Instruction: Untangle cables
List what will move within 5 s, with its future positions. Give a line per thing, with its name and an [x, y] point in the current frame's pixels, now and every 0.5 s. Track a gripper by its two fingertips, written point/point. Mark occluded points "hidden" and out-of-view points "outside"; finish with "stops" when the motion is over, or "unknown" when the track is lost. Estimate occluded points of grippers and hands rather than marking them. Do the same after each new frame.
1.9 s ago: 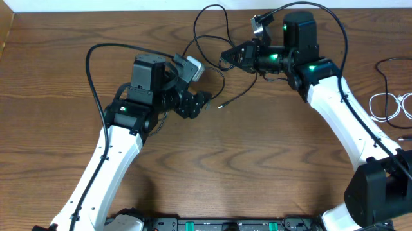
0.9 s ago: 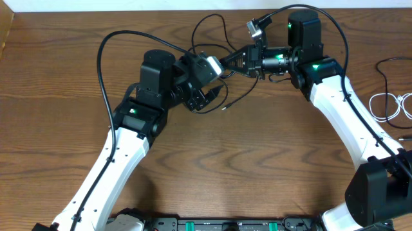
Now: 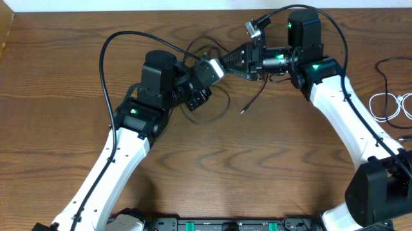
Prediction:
long black cable: [207, 83] [206, 88] [207, 90] [207, 92] [207, 92] [209, 92] [234, 79] [292, 61] [352, 64] [398, 78] [404, 107]
robot's left gripper: [215, 73]/[216, 74] [215, 76]/[215, 78] [218, 81]/[218, 83] [220, 84]/[220, 85] [220, 83]/[220, 85] [220, 83]/[221, 85] [213, 77]/[225, 100] [201, 78]/[217, 103] [199, 78]/[216, 103] stops
robot's right gripper: [220, 62]/[223, 68] [220, 58]/[225, 64] [222, 57]/[227, 60] [217, 59]/[222, 61] [213, 61]/[217, 62] [211, 67]/[211, 67] [256, 44]/[256, 44] [343, 23]/[343, 23] outside outside outside

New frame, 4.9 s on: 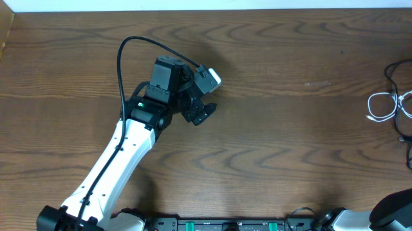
long black cable: [406, 109] [399, 99] stops
robot's left gripper: [199, 81]/[216, 105] [185, 75]/[210, 96] [162, 71]/[195, 79] [159, 74]/[192, 79] [159, 74]/[192, 79] [159, 74]/[192, 79] [157, 74]/[190, 79] [153, 73]/[186, 77] [144, 61]/[181, 61] [115, 71]/[155, 75] [116, 108]/[153, 112]
robot's right gripper: outside outside [320, 65]/[352, 62] [293, 78]/[325, 69] stops

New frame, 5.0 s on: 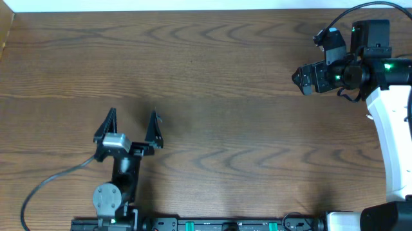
robot's left gripper: [116, 108]/[153, 112] [119, 120]/[155, 122] [120, 132]/[152, 129] stops

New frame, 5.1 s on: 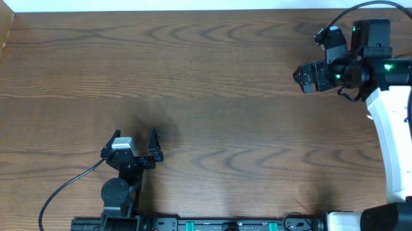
robot's right gripper: [295, 75]/[327, 67] [292, 80]/[324, 68] [287, 104]/[320, 87] [289, 125]/[324, 110] [291, 135]/[325, 123] [294, 135]/[330, 125] [294, 135]/[330, 125] [295, 135]/[330, 125] [295, 135]/[331, 125] [301, 132]/[337, 126] [310, 129]/[346, 129]

